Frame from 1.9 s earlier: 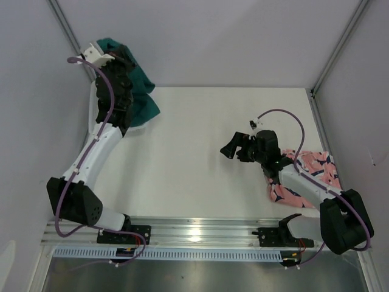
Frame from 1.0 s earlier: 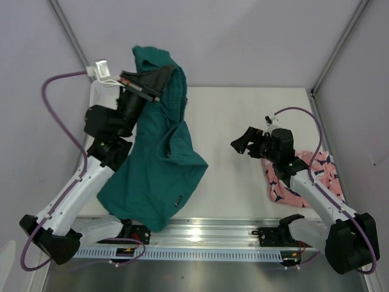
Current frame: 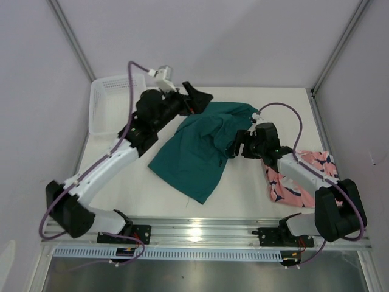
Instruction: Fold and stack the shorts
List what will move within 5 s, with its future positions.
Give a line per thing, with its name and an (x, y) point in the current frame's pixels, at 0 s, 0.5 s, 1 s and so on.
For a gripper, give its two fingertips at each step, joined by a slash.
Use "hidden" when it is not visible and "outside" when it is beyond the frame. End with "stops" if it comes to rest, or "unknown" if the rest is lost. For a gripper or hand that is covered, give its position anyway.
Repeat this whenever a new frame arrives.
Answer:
teal shorts: (202, 148) (202, 148) (201, 147) (202, 147) (188, 153) (195, 149) (196, 147) (196, 146) (197, 145) (207, 142) (206, 145)
robot's left gripper: (195, 98)/(212, 96) (167, 128)/(183, 125) (163, 142)/(180, 140) (172, 154)/(188, 155) (179, 176)/(197, 183) (175, 187)/(193, 196) (187, 190)/(201, 200) (185, 191)/(195, 197) (187, 196)/(187, 196) (155, 175)/(155, 175) (130, 160)/(130, 160)
robot's right gripper: (229, 150)/(243, 152) (224, 155)/(239, 152) (223, 153)/(231, 151) (228, 151)/(228, 151) (223, 149)/(223, 149) (234, 142)/(234, 142) (232, 143)/(232, 143) (232, 143)/(232, 143) (240, 136)/(240, 136) (246, 148)/(246, 148) (242, 166)/(247, 171)

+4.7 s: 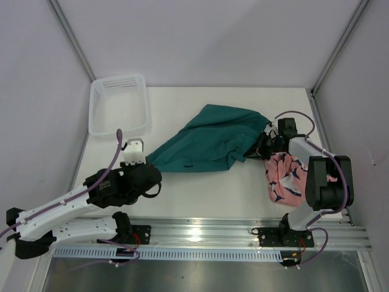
teal shorts: (211, 141) (200, 149) (195, 153) (194, 153) (191, 150) (185, 153) (182, 141) (183, 113) (185, 85) (201, 146) (195, 157)
robot's left gripper: (145, 170)/(145, 170) (126, 162)/(126, 162) (126, 161)/(126, 161) (121, 160)/(121, 160) (117, 158)/(117, 158) (115, 157)/(115, 157) (112, 141)/(112, 141) (132, 80)/(132, 80) (99, 45)/(99, 45) outside (125, 74)/(125, 74)
robot's right gripper: (244, 155)/(245, 156) (238, 164)/(250, 171) (222, 180)/(236, 175) (216, 189)/(228, 179) (219, 183)/(225, 177) (218, 177)/(218, 177) (225, 157)/(225, 157) (239, 103)/(239, 103) (249, 44)/(249, 44) (335, 102)/(335, 102) (246, 81)/(246, 81)

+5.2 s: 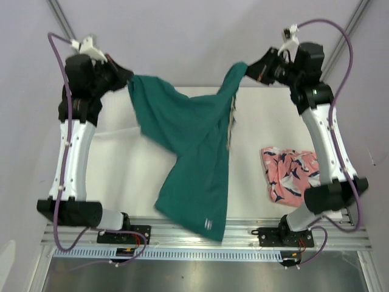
teal shorts: (191, 146) (179, 47) (188, 107) (186, 146) (187, 154) (186, 153) (188, 136) (188, 126) (188, 129) (193, 144) (190, 155)
robot's left gripper: (131, 70)/(131, 70) (103, 22)/(103, 22) (133, 113)/(133, 113) (129, 130)/(129, 130) (129, 135)/(129, 135) (134, 121)/(134, 121) (138, 92)/(138, 92) (139, 89)/(139, 89) (136, 104)/(136, 104) (135, 141)/(136, 141) (108, 149)/(128, 143)
robot's right gripper: (242, 70)/(242, 70) (258, 40)/(258, 40) (247, 133)/(247, 133) (241, 165)/(241, 165) (238, 193)/(238, 193) (241, 185)/(241, 185) (245, 145)/(245, 145) (241, 119)/(241, 119) (246, 139)/(246, 139) (237, 168)/(242, 166) (234, 161)/(250, 157)

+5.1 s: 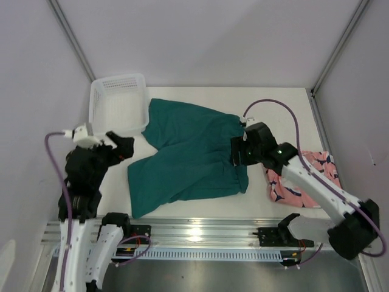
teal shorts: (190, 156) (190, 156) (190, 156) (190, 156) (190, 156) (191, 154) (195, 149) (197, 149) stops
white plastic basket: (119, 105) (119, 105) (114, 102) (107, 98) stops
robot's left gripper: (113, 145)/(132, 138) (125, 141)/(137, 127) (121, 127)/(127, 113) (106, 123)/(114, 107) (106, 113)/(118, 97) (105, 132)/(114, 116) (103, 132)/(111, 115) (101, 138)/(110, 119) (125, 171)/(135, 153) (132, 181)/(142, 163) (141, 187)/(151, 171)
robot's right gripper: (231, 160)/(246, 157) (220, 143)/(227, 143) (228, 136)/(235, 137) (231, 136)/(238, 138) (241, 128)/(248, 131) (244, 121)/(251, 125) (251, 110)/(259, 115) (251, 106)/(262, 115) (248, 153)/(254, 158) (249, 168)/(259, 177) (250, 166)/(257, 174)

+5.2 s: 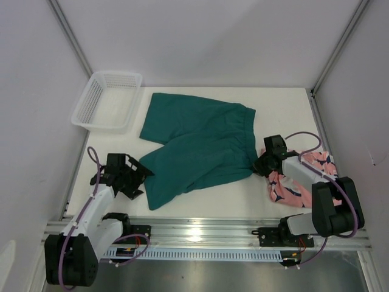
teal shorts: (196, 146) (188, 139) (187, 139) (187, 138) (190, 136) (195, 137) (198, 137) (197, 127) (196, 118) (195, 113) (190, 126)
robot's left gripper: (143, 191)/(153, 175) (144, 190)/(154, 174) (149, 194)/(157, 178) (154, 200)/(160, 186) (153, 195)/(156, 189) (146, 180)/(146, 180) (138, 162)/(138, 162) (138, 118)/(138, 118) (147, 98)/(147, 98) (148, 95)/(148, 95) (129, 113)/(129, 113)
robot's right gripper: (251, 169)/(253, 171) (242, 160)/(242, 160) (244, 153)/(244, 153) (244, 153)/(244, 153) (246, 155)/(246, 155) (251, 162)/(251, 162) (252, 170)/(252, 170) (251, 145)/(251, 145) (253, 126)/(253, 126) (252, 122)/(252, 122) (248, 150)/(250, 151)

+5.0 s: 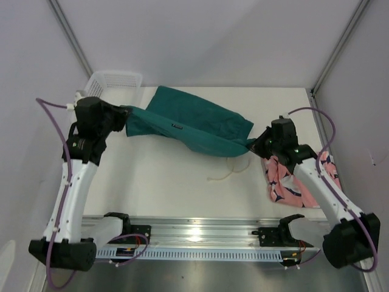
teal shorts: (190, 123) (184, 146) (181, 146) (181, 146) (181, 146) (181, 146) (179, 146) (173, 147) (176, 138) (187, 123) (197, 107)
robot's left gripper: (130, 109)/(130, 109) (126, 118)/(126, 118) (126, 125)/(126, 125) (125, 125)/(125, 125) (125, 125)/(125, 125) (125, 125)/(125, 125) (124, 122)/(124, 122) (122, 103)/(122, 103) (137, 90)/(137, 90) (156, 74)/(156, 74) (165, 70)/(165, 70)
robot's right gripper: (249, 147)/(249, 147) (240, 162)/(256, 167) (210, 195)/(224, 183) (202, 209)/(212, 194) (198, 208)/(205, 194) (196, 201)/(199, 195) (192, 200)/(192, 200) (197, 190)/(197, 190) (216, 179)/(216, 179) (233, 151)/(233, 151) (247, 113)/(247, 113)

